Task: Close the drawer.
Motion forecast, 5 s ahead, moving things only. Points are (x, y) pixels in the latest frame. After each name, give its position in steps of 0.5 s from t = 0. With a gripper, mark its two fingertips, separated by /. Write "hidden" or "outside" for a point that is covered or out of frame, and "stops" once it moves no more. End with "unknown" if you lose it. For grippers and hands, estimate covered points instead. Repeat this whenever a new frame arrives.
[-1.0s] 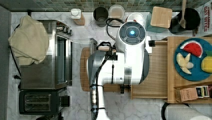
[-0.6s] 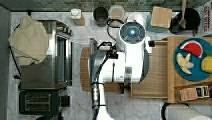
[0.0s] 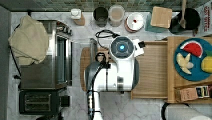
wooden drawer with black handle: (148, 69) (148, 69) (148, 69) (149, 69) (153, 69) (156, 69) (159, 69) (179, 69) (184, 69) stops
gripper: (122, 59)/(119, 58) (110, 61)/(108, 61) (105, 61)/(103, 61) (111, 67)/(108, 67) (118, 69)/(116, 69) (124, 69)/(121, 69) (131, 68)/(129, 68) (152, 69)/(149, 69) (156, 69)/(153, 70) stops

